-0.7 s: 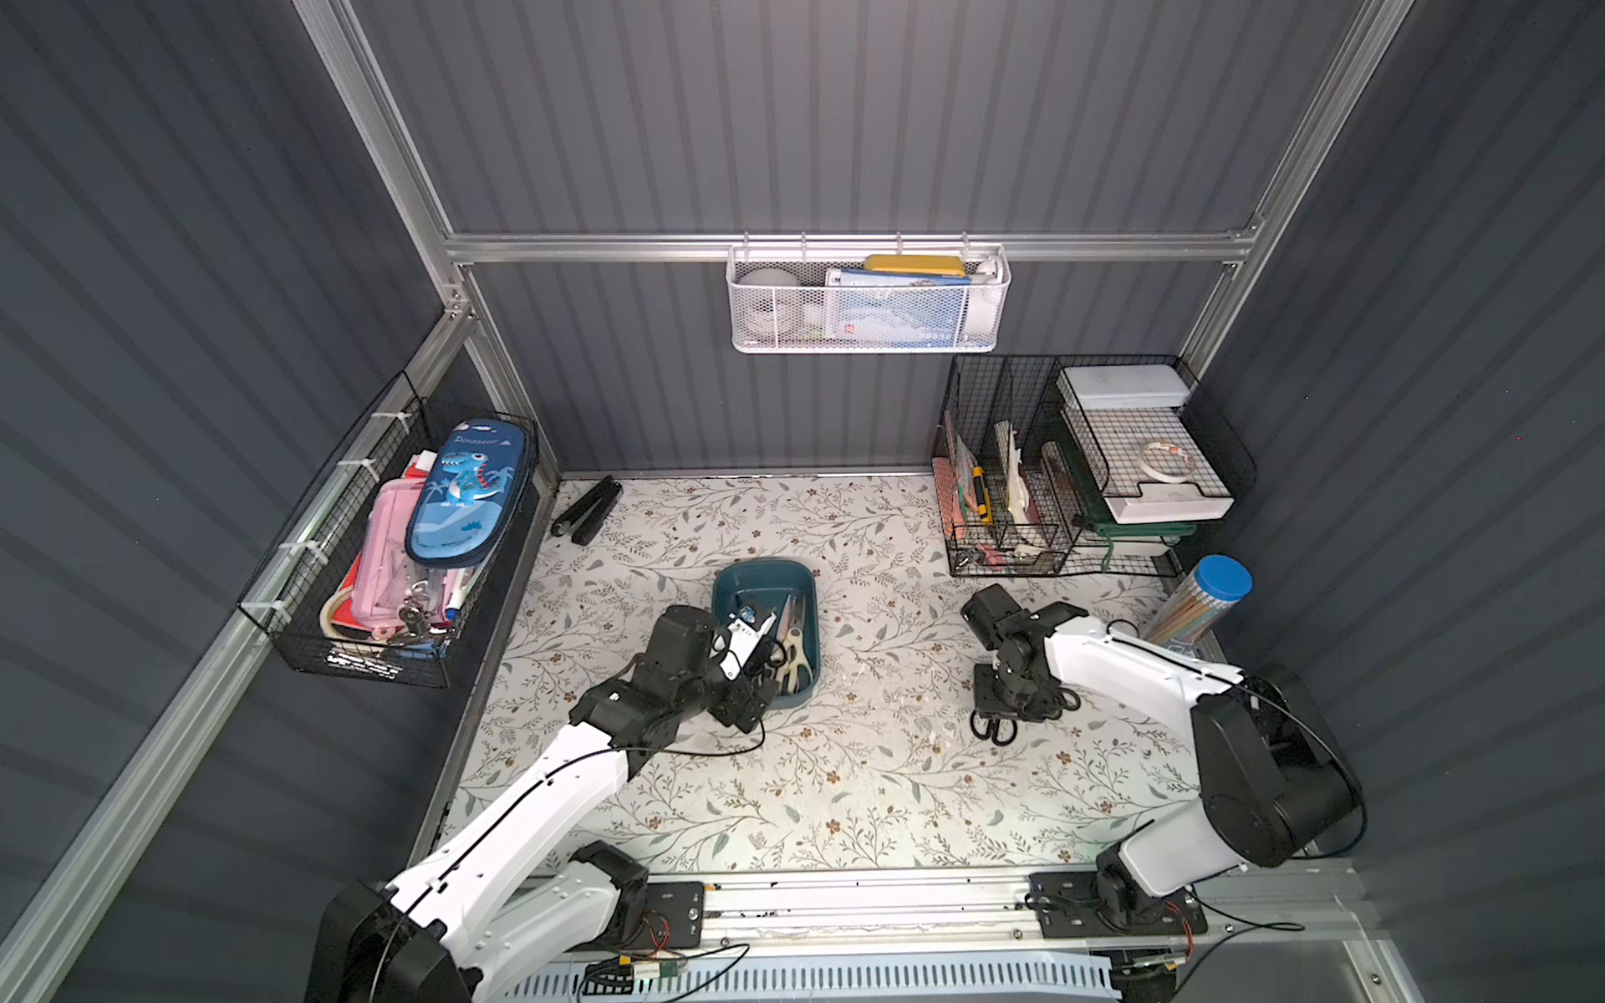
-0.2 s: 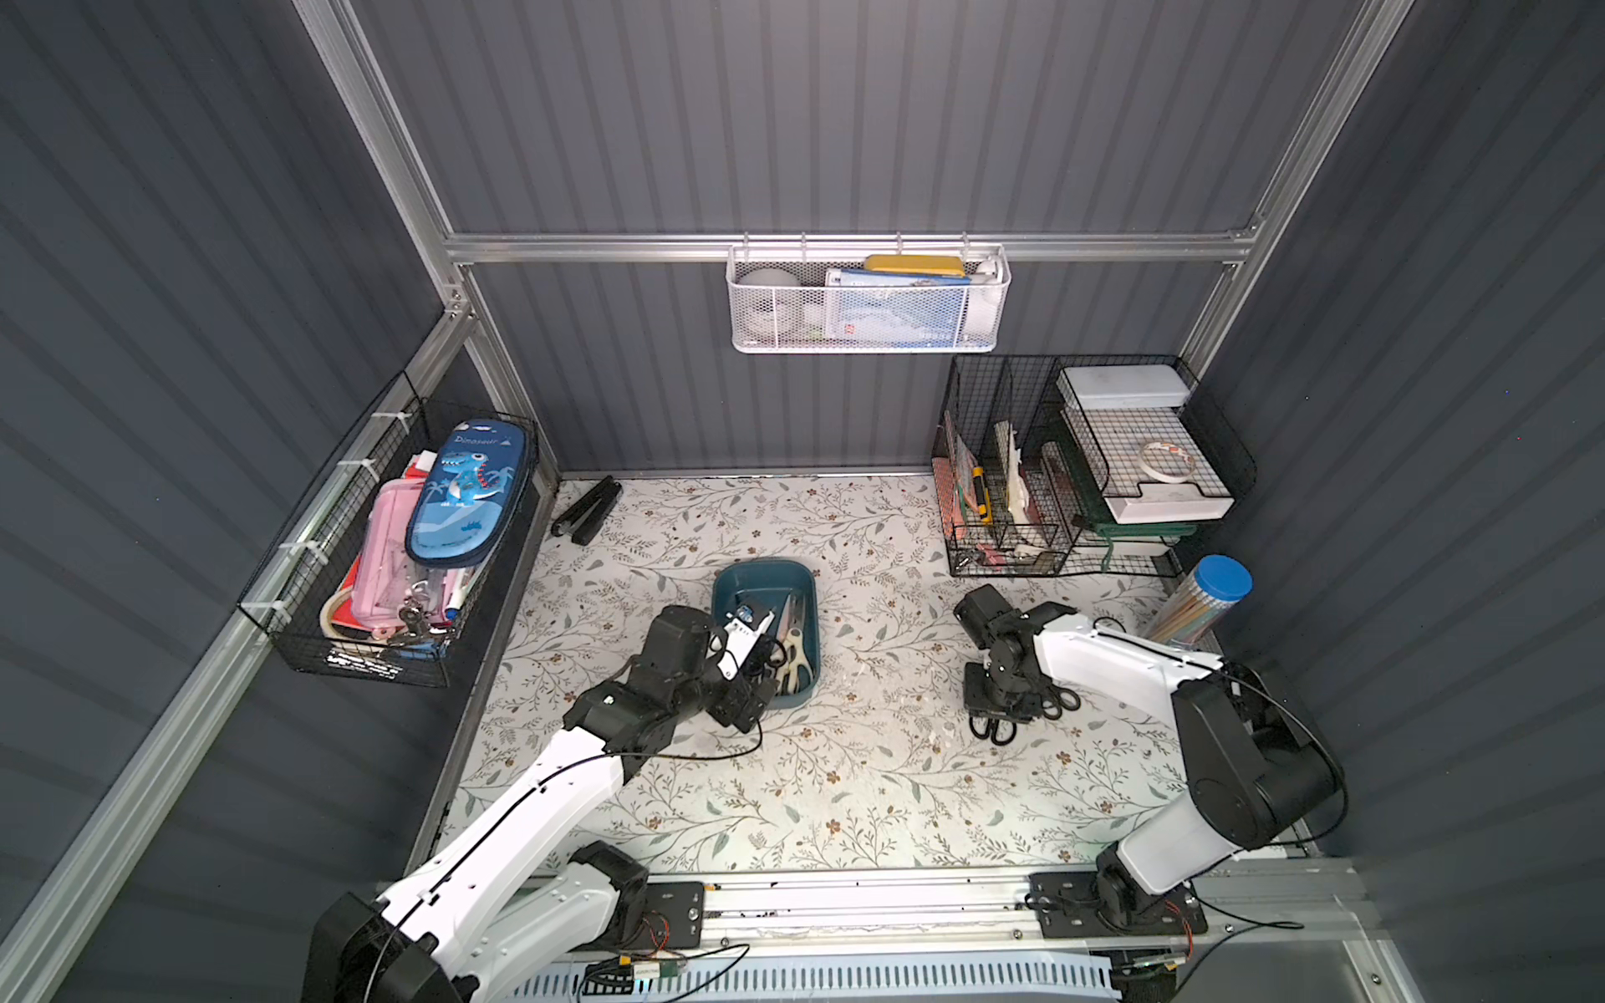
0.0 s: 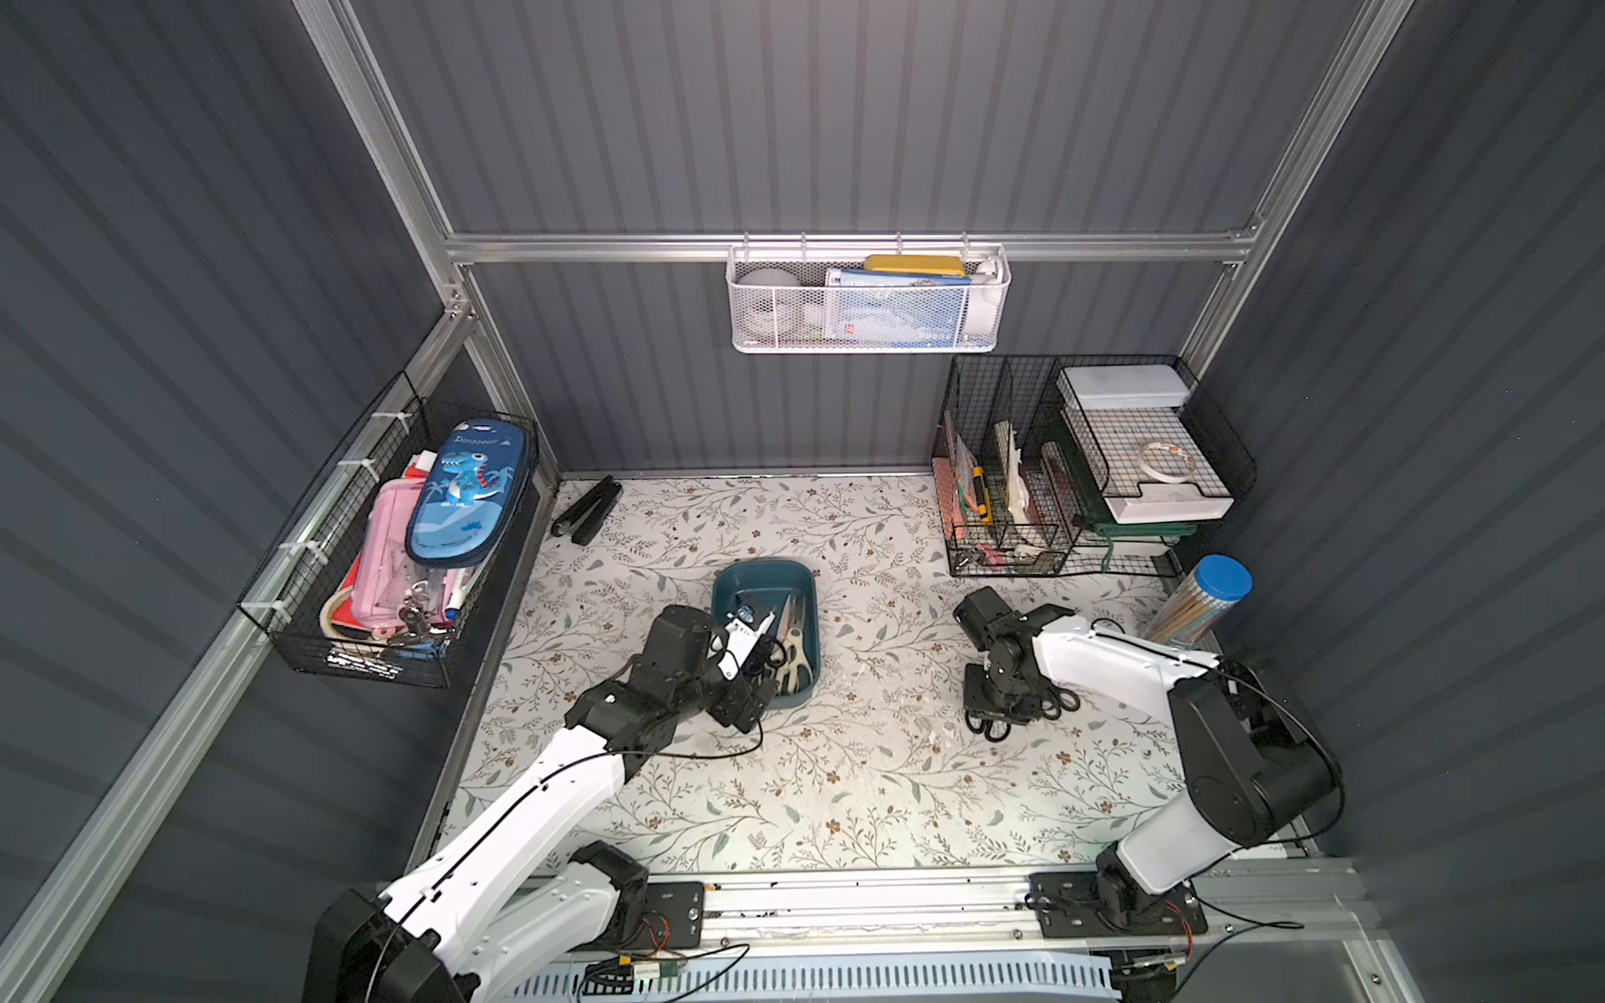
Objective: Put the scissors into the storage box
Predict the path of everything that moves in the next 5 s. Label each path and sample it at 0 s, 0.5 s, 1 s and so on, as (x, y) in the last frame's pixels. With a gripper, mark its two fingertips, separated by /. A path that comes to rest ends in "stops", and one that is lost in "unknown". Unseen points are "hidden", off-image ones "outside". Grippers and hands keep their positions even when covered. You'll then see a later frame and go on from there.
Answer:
large black-handled scissors: (988, 702) (964, 682) (888, 647) (814, 631) (760, 619) stops
small black scissors: (1046, 682) (1046, 682) (1046, 682) hidden (1046, 682) (1046, 682) (1046, 682) (1037, 683) (1004, 688) (988, 690) (988, 690)
left gripper: (750, 644)/(775, 677) (740, 646)/(762, 680) (702, 664)/(729, 689) (698, 661)/(725, 685) (697, 659)/(724, 682) (716, 650)/(744, 680) stops
right gripper: (976, 702)/(1001, 705) (949, 687)/(974, 688) (877, 661)/(899, 662) (811, 637)/(830, 640) (818, 603)/(832, 614) (1045, 662)/(1067, 675) (1044, 686)/(1067, 691) (1027, 682)/(1050, 687) (985, 680)/(1011, 687) stops

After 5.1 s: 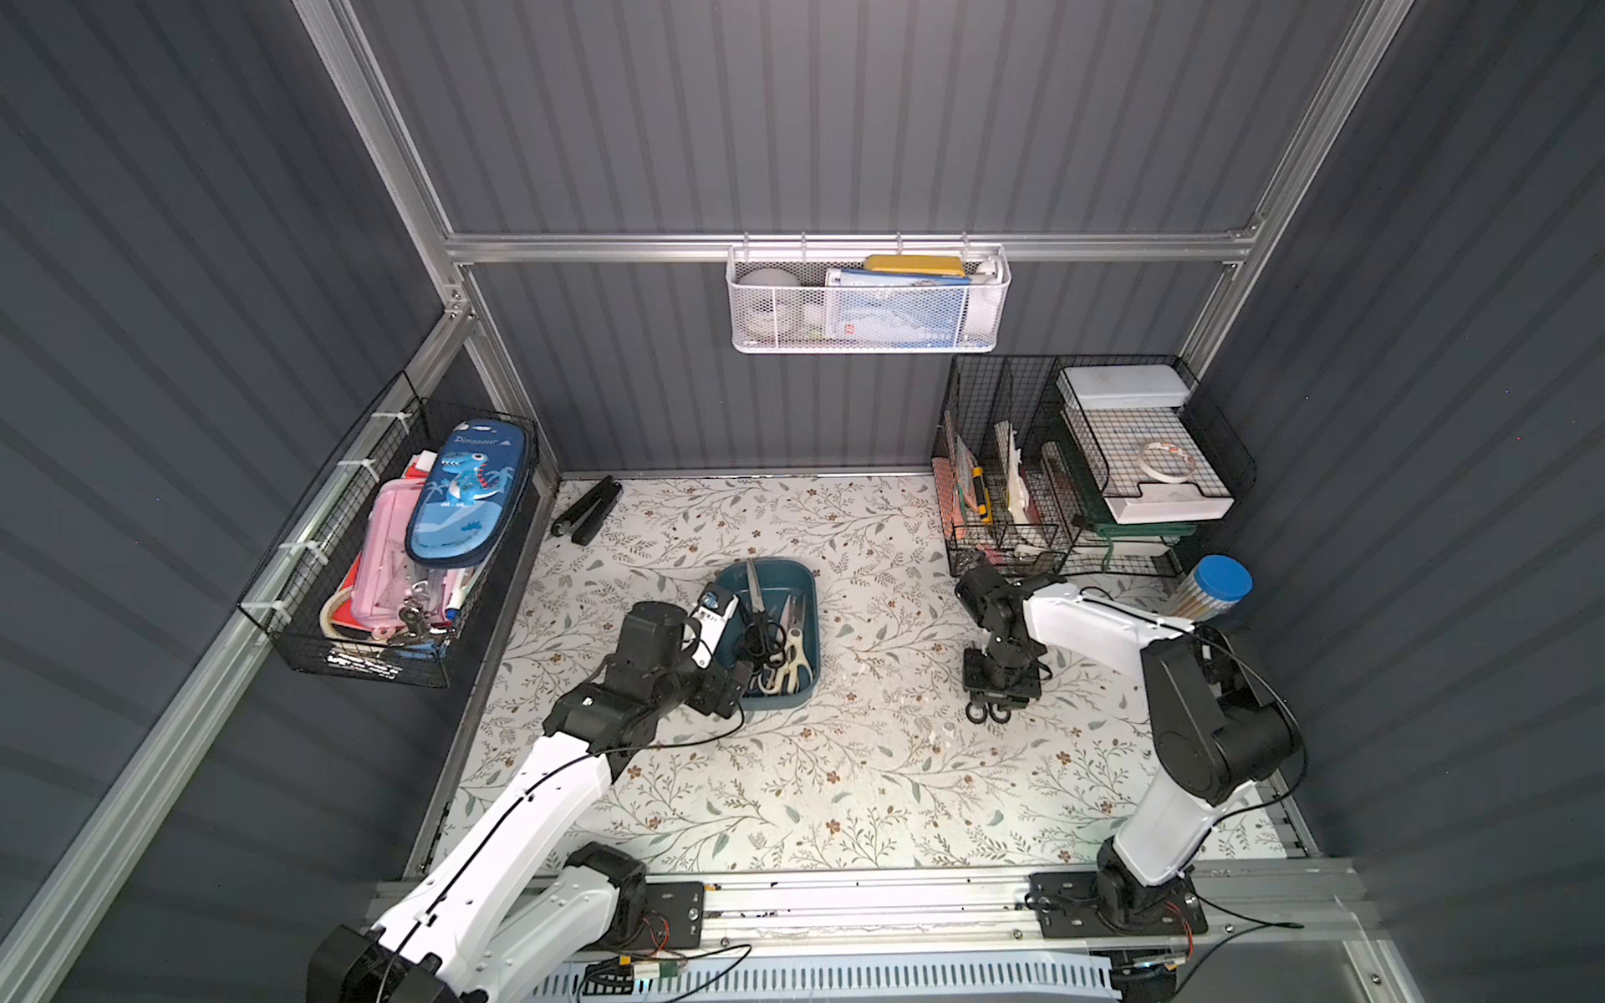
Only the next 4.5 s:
small black scissors: (988, 690) (983, 685) (971, 677) (870, 626) (780, 634) (753, 649) stops
left gripper: (725, 644)/(750, 677) (725, 644)/(750, 677) (715, 649)/(742, 680) (693, 649)/(721, 674) (671, 644)/(702, 661) (665, 642)/(697, 655) (662, 640)/(695, 654) (632, 635)/(678, 640) (605, 656)/(681, 648) (610, 620)/(687, 612)
right gripper: (973, 687)/(998, 692) (968, 685)/(993, 690) (953, 680)/(980, 685) (856, 632)/(879, 637) (771, 634)/(792, 639) (754, 646)/(774, 651) (757, 635)/(780, 640) (865, 578)/(876, 604) (1013, 611)/(1067, 608) (1035, 602)/(1095, 604)

